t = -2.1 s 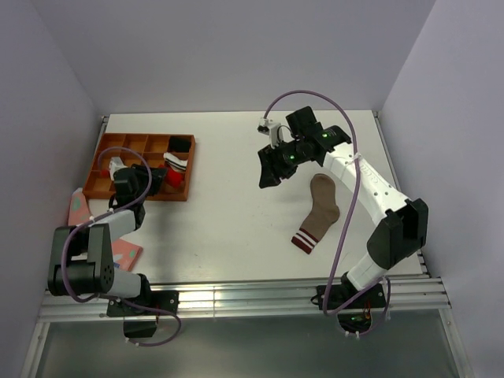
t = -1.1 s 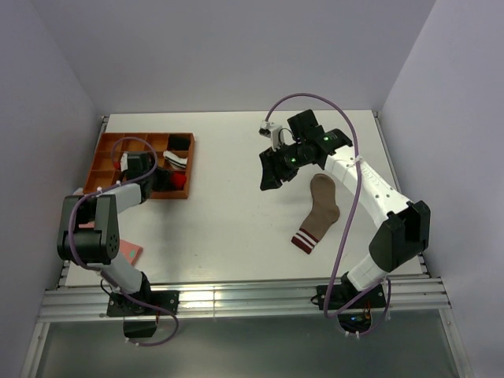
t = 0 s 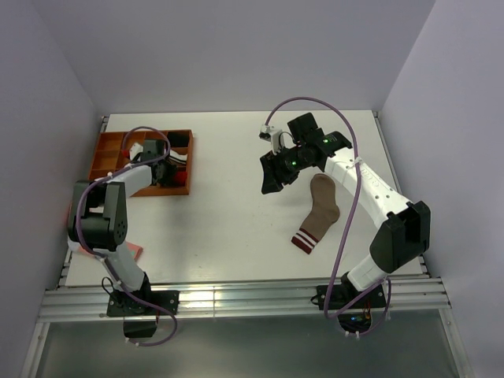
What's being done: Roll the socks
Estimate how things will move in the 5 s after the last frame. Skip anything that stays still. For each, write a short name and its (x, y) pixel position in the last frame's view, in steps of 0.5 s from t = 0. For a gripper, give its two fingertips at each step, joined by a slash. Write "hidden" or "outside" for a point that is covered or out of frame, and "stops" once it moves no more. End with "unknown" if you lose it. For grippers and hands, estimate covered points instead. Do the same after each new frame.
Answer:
robot's left gripper: (170, 179)/(173, 174) (170, 180)/(174, 176) (169, 182)/(172, 178) (168, 183)/(173, 177) (165, 187)/(172, 179) (164, 186)/(172, 178) (164, 183)/(172, 174) (163, 177)/(172, 167) (181, 174)/(190, 165) (203, 182)/(212, 174) (203, 180)/(213, 172)
robot's right gripper: (263, 191)/(271, 184) (262, 191)/(271, 184) (263, 193)/(271, 186) (263, 194)/(272, 187) (263, 194)/(272, 187) (263, 194)/(272, 187) (263, 194)/(272, 187) (265, 193)/(273, 186) (287, 205)/(296, 196) (308, 231)/(316, 220) (299, 241)/(306, 228)

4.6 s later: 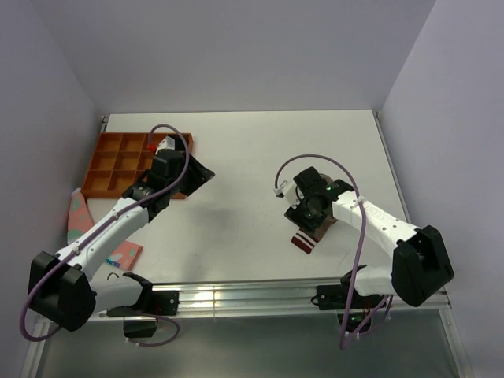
brown sock with striped cuff: (319, 213) (319, 213) (319, 213) (319, 213) (313, 210) (305, 205) (287, 203) (271, 208) stops
robot's left gripper: (203, 181)/(212, 173) (203, 180)/(213, 172) (203, 180)/(213, 172) (204, 180)/(213, 173) (204, 181)/(213, 174) (203, 182)/(213, 175) (193, 181)/(203, 173) (188, 181)/(198, 172) (188, 182)/(198, 174) (190, 185)/(200, 177) (190, 186)/(200, 178)
robot's right gripper: (305, 232)/(313, 221) (299, 241)/(306, 229) (299, 244)/(305, 232) (298, 246)/(303, 235) (299, 247)/(302, 240) (288, 231)/(289, 231) (257, 224)/(258, 223) (250, 240)/(250, 240) (254, 237)/(255, 234) (249, 234)/(251, 226) (252, 240)/(255, 234)

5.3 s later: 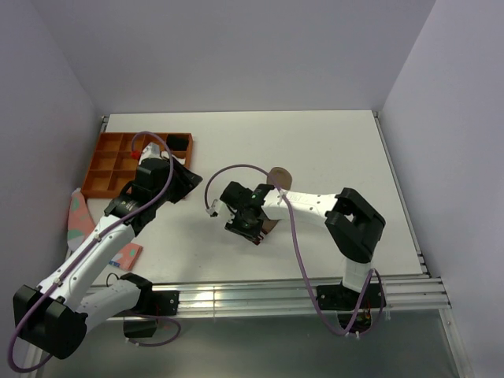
robot's left gripper: (190, 186)/(200, 178) (189, 186)/(199, 178) (189, 186)/(199, 178) (193, 187)/(202, 181) (205, 203)/(213, 200) (226, 214)/(233, 215) (244, 223)/(251, 227) (249, 231)/(254, 236) (250, 235)/(255, 239) (253, 237)/(255, 238) (257, 237)/(257, 237)
robot's right gripper: (250, 239)/(252, 233) (252, 240)/(254, 235) (252, 244)/(255, 236) (259, 235)/(260, 234) (248, 234)/(249, 233) (253, 240)/(253, 240) (257, 243)/(257, 243) (258, 244)/(258, 244) (259, 243)/(259, 243) (259, 243)/(260, 243) (261, 237)/(263, 234)

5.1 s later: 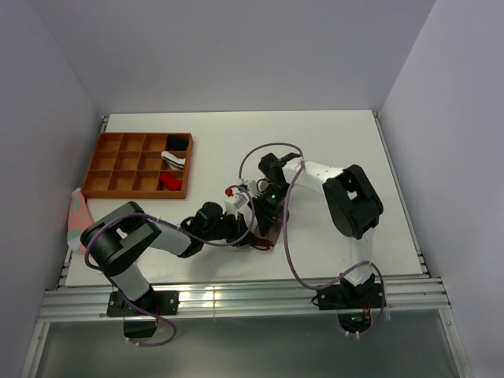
brown sock with striped cuff: (272, 212) (272, 212) (271, 211) (271, 210) (269, 209) (259, 204) stops
robot's left gripper: (257, 238)/(257, 238) (258, 236)/(258, 236) (260, 236)/(260, 236) (260, 235)/(260, 235) (259, 234)/(259, 234) (258, 230)/(258, 230) (260, 224)/(260, 224) stops
robot's right gripper: (262, 235)/(265, 232) (266, 235)/(271, 229) (263, 237)/(269, 229) (273, 226)/(280, 220) (272, 213)/(279, 210) (257, 206)/(263, 202) (255, 204)/(263, 199) (275, 177)/(283, 174) (274, 214)/(280, 210) (271, 221)/(277, 216) (272, 222)/(278, 217)

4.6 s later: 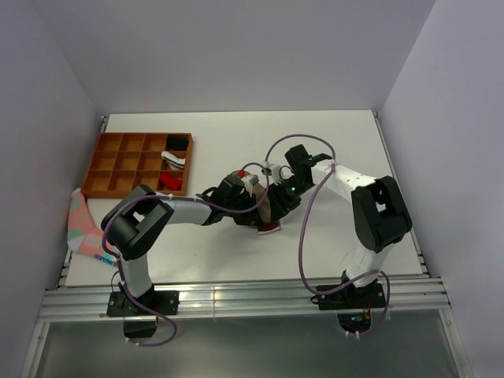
robot's left gripper: (263, 224)/(263, 224) (264, 224)/(264, 224) (264, 224)/(264, 224) (265, 223)/(265, 223) (265, 223)/(265, 223) (264, 223)/(264, 223) (250, 225)/(255, 225) (253, 221)/(260, 224) (256, 221)/(263, 225) (259, 223)/(265, 226) (264, 224)/(264, 224)

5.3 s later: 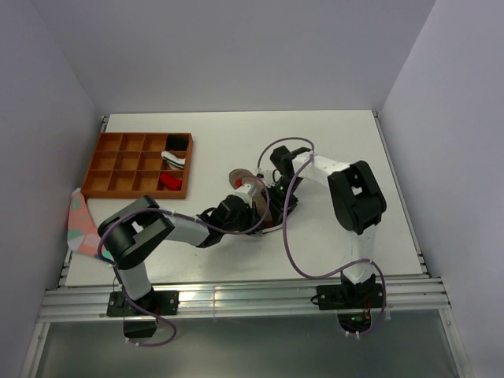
brown sock with striped cuff: (258, 199) (260, 201) (259, 203) (259, 206) (260, 209) (260, 209) (260, 209) (259, 210) (255, 210) stops
robot's left gripper: (265, 225)/(265, 225) (262, 227)/(262, 227) (256, 228)/(256, 228) (257, 234)/(257, 234) (257, 237)/(257, 237) (257, 238)/(257, 238) (257, 238)/(257, 238) (257, 240)/(257, 240) (256, 238)/(258, 237) (249, 235)/(251, 234) (245, 232)/(248, 231)
robot's right gripper: (275, 223)/(280, 221) (283, 207)/(291, 204) (291, 213)/(295, 208) (277, 235)/(278, 223) (272, 250)/(271, 238) (269, 247)/(268, 236) (268, 243)/(268, 234) (269, 241)/(269, 239) (271, 239)/(271, 237) (273, 238)/(273, 237) (272, 233)/(272, 232)

